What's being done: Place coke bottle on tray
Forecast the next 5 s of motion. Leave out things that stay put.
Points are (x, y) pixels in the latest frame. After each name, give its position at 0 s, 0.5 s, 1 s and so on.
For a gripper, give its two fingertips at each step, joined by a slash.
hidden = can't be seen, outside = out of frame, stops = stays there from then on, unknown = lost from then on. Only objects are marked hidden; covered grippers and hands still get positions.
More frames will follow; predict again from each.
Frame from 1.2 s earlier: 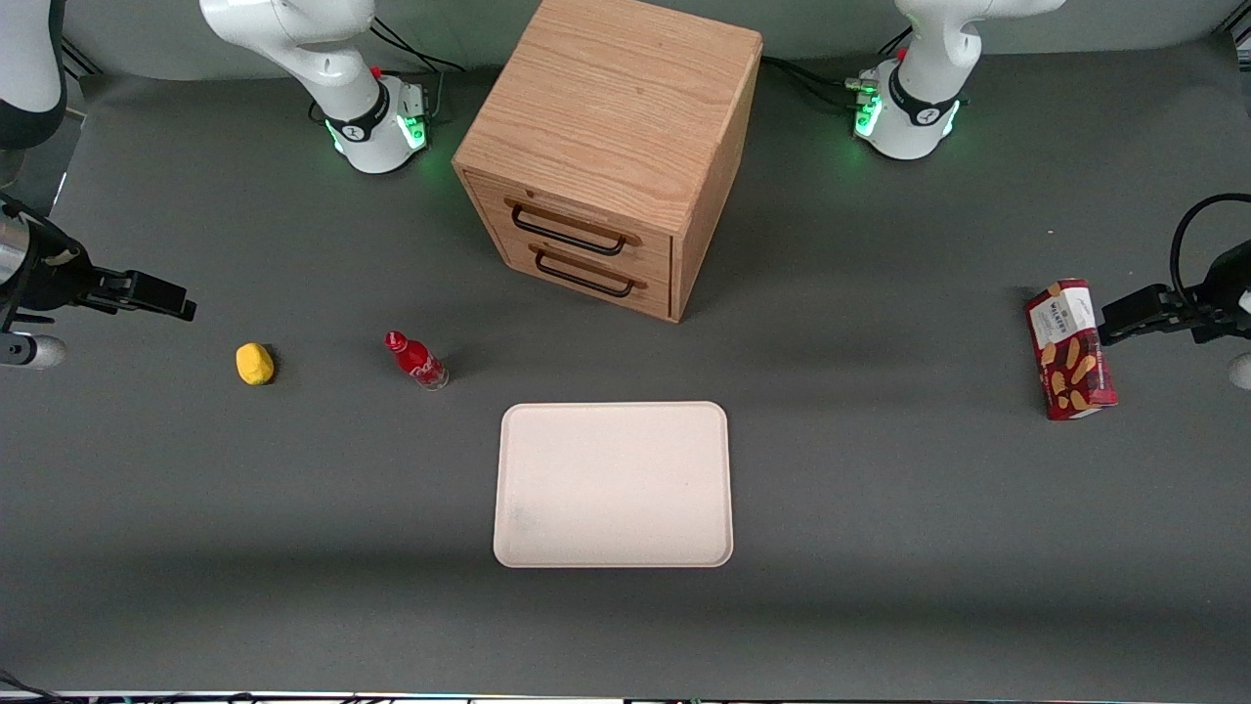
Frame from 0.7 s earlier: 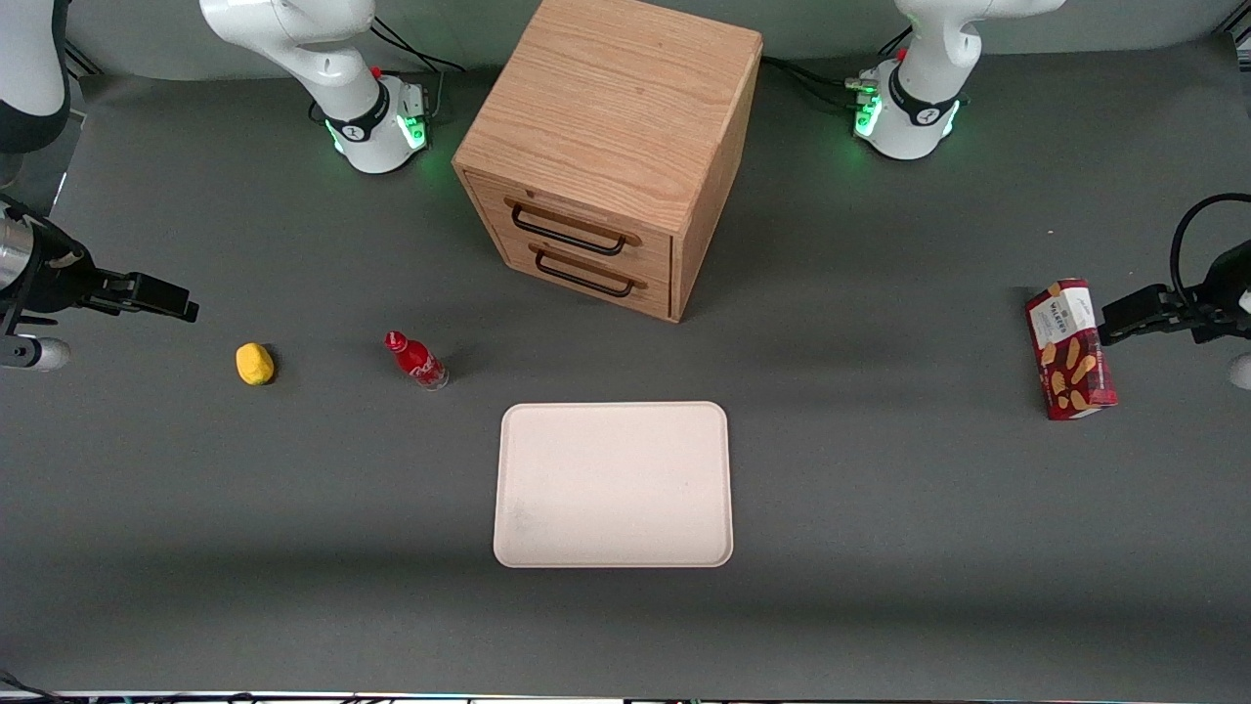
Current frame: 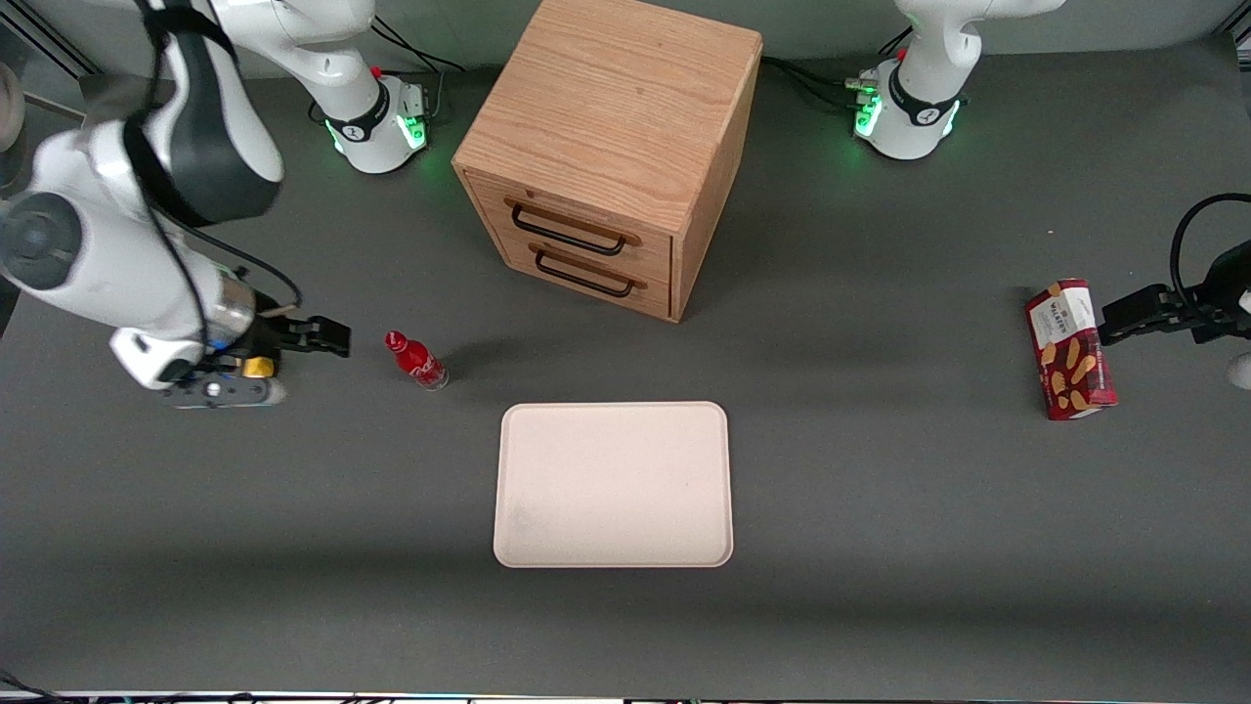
red coke bottle: (418, 362) (418, 362) (418, 362) (418, 362) (420, 363) (409, 376) (389, 403) (407, 453) (460, 484) (521, 509) (525, 503)
gripper: (281, 353)/(344, 350) (341, 353)/(399, 349) (363, 346)/(418, 341) (377, 345)/(419, 341) (393, 346)/(411, 344) (386, 350)/(405, 348) (352, 378)/(374, 375) (367, 432)/(390, 427) (441, 469)/(464, 463) (493, 489)/(514, 482) (495, 483)/(514, 476)

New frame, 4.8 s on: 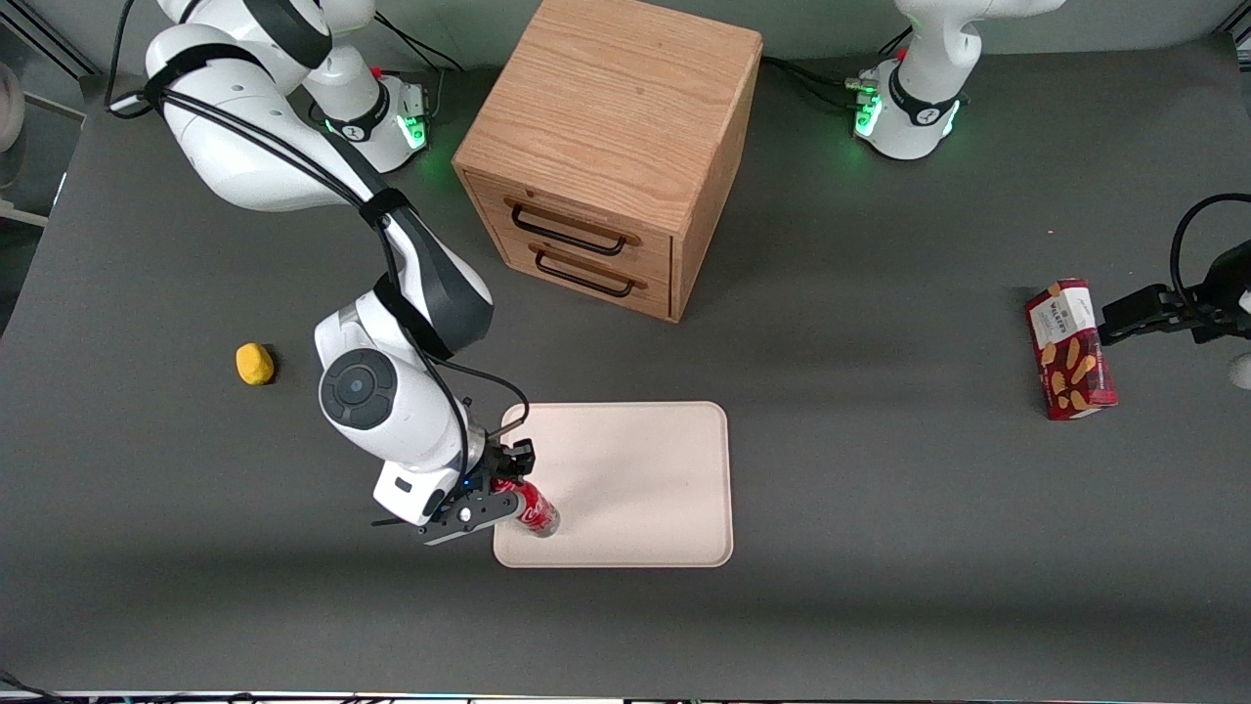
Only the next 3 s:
gripper: (499, 487)/(519, 481) (486, 478)/(506, 471) (488, 478)/(508, 471) (482, 483)/(514, 472) (457, 491)/(517, 472) (334, 441)/(401, 434) (201, 349)/(262, 358)

